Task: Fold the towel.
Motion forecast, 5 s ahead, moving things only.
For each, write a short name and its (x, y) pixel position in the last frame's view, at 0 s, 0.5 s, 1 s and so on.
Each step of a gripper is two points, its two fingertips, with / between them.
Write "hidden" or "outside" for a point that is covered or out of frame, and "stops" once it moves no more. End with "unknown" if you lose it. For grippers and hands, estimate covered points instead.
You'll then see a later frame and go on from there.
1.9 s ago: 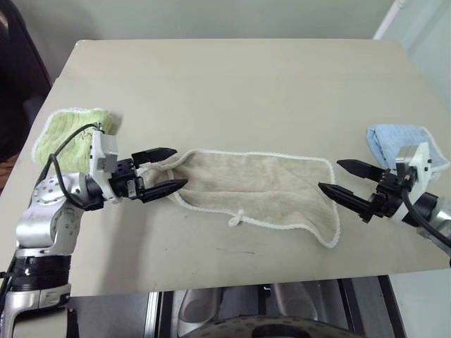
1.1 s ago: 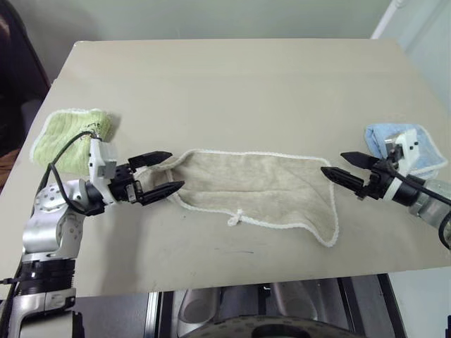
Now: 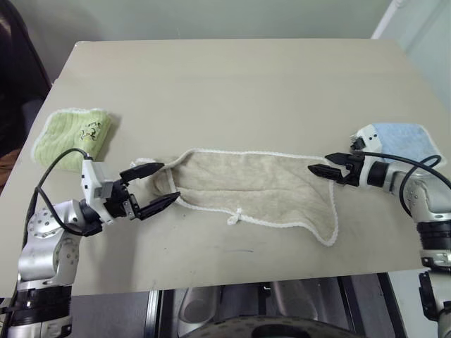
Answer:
beige towel: (247, 189) (247, 189) (247, 189) (247, 189) (247, 185) (247, 179) (244, 179) stops
left gripper: (165, 164)/(180, 193) (166, 169)/(182, 198) (167, 166)/(183, 195) (168, 164)/(185, 193) (166, 157)/(183, 186) (128, 121)/(151, 142) (142, 138)/(158, 165) (152, 144)/(159, 169) (160, 150)/(161, 170) (162, 156)/(161, 173) (163, 166)/(163, 170)
right gripper: (325, 156)/(307, 167) (324, 157)/(309, 168) (323, 159)/(311, 168) (322, 161)/(314, 165) (321, 150)/(317, 152) (314, 124)/(308, 129) (304, 130)/(300, 134) (305, 130)/(301, 136) (306, 132)/(301, 138) stops

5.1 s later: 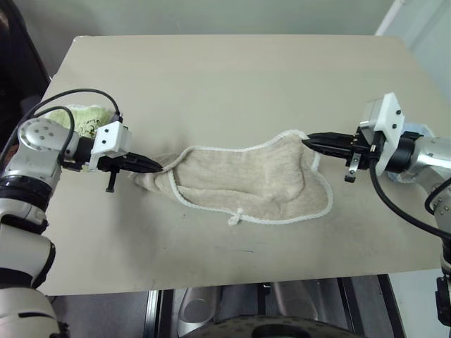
beige towel: (243, 180) (236, 175) (233, 158) (230, 141) (230, 97) (230, 67) (228, 64) (235, 103) (233, 127) (228, 160) (223, 185)
left gripper: (163, 168)/(163, 170) (155, 134)/(154, 136) (142, 116)/(141, 118) (130, 98)/(129, 100) (114, 56)/(113, 59) (104, 30)/(104, 33) (95, 24)/(95, 27) (113, 66)/(113, 68) (106, 111)/(106, 113) (102, 158)/(102, 160) (93, 199)/(93, 200)
right gripper: (307, 136)/(302, 141) (310, 132)/(305, 138) (327, 111)/(321, 116) (344, 89)/(337, 94) (349, 55)/(343, 59) (350, 33)/(344, 37) (359, 27)/(353, 30) (359, 84)/(353, 87) (361, 122)/(356, 125) (353, 165)/(347, 168) (344, 212)/(339, 215)

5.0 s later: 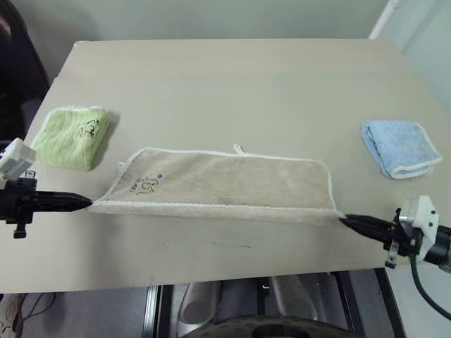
beige towel: (223, 187) (226, 185) (226, 181) (227, 180) (227, 178) (228, 176) stops
left gripper: (92, 201)/(92, 203) (101, 182)/(101, 184) (119, 154)/(119, 155) (126, 157)/(126, 158) (131, 153)/(131, 154) (137, 146)/(137, 148) (141, 142)/(141, 144) (136, 135)/(147, 151) (130, 99)/(145, 123) (159, 115)/(169, 141) (171, 127)/(180, 153)
right gripper: (344, 215)/(339, 218) (354, 192)/(350, 196) (341, 171)/(337, 175) (336, 166)/(332, 168) (334, 162)/(330, 165) (334, 159)/(330, 161) (332, 161)/(328, 163) (330, 158)/(320, 170) (351, 146)/(335, 158) (333, 165)/(321, 169) (330, 173)/(320, 173)

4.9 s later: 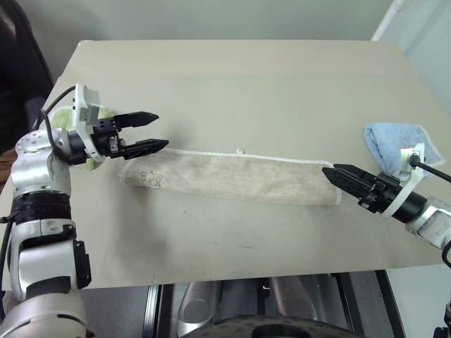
beige towel: (230, 176) (235, 180) (235, 180) (235, 180) (236, 180) (238, 181) (257, 186) (260, 186) (241, 184) (233, 184) (232, 184)
left gripper: (159, 117)/(169, 142) (219, 165)/(224, 197) (224, 170)/(228, 201) (226, 170)/(230, 202) (222, 172)/(226, 204) (220, 171)/(223, 203) (220, 167)/(223, 199) (222, 160)/(225, 193) (224, 157)/(227, 190) (227, 155)/(230, 188) (229, 154)/(232, 187)
right gripper: (333, 165)/(322, 168) (314, 204)/(311, 193) (319, 218)/(316, 205) (323, 211)/(321, 192) (335, 210)/(332, 189) (337, 209)/(333, 198) (360, 213)/(356, 205) (339, 198)/(335, 192) (298, 195)/(294, 191) (273, 197)/(270, 195) (267, 197)/(259, 201)

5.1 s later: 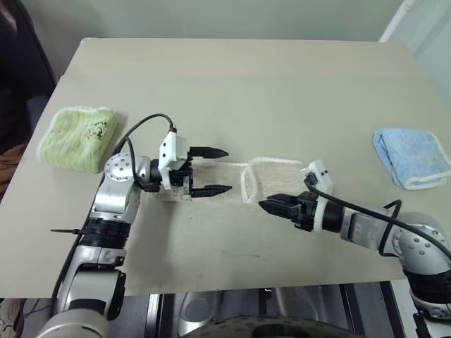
beige towel: (232, 184) (231, 184) (229, 184) (228, 185) stops
left gripper: (229, 154)/(233, 187) (249, 134)/(253, 163) (258, 179)/(259, 189) (243, 195)/(244, 199) (210, 173)/(213, 182) (177, 151)/(182, 165) (154, 159)/(161, 166) (152, 178)/(160, 172) (150, 193)/(161, 173) (154, 190)/(166, 172) (164, 178)/(167, 175)
right gripper: (266, 197)/(258, 203) (294, 153)/(285, 157) (286, 161)/(282, 164) (276, 169)/(273, 173) (273, 168)/(267, 181) (270, 167)/(260, 188) (266, 167)/(255, 196) (262, 163)/(250, 190) (260, 158)/(247, 184) (262, 157)/(249, 181) (265, 155)/(251, 180)

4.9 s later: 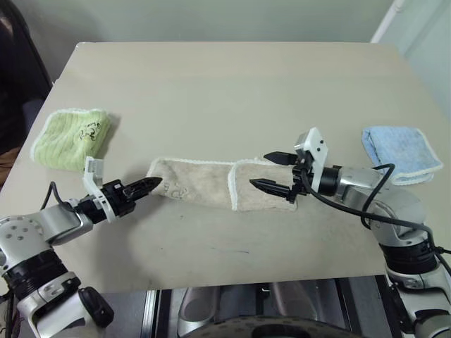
beige towel: (223, 183) (235, 180) (253, 178) (261, 180) (262, 182) (262, 183) (262, 184) stops
left gripper: (159, 182)/(163, 178) (181, 163)/(183, 161) (234, 166)/(235, 165) (270, 173)/(271, 173) (276, 174)/(279, 172) (277, 171)/(283, 168) (261, 151)/(267, 149) (235, 148)/(238, 158) (248, 183)/(249, 185) (245, 193)/(245, 199) (237, 181)/(239, 196)
right gripper: (264, 156)/(249, 180) (271, 152)/(255, 177) (289, 147)/(271, 169) (302, 146)/(280, 166) (306, 143)/(284, 164) (308, 140)/(286, 160) (299, 141)/(281, 157) (264, 155)/(260, 159) (266, 177)/(264, 178) (275, 182)/(274, 182) (288, 179)/(286, 179)

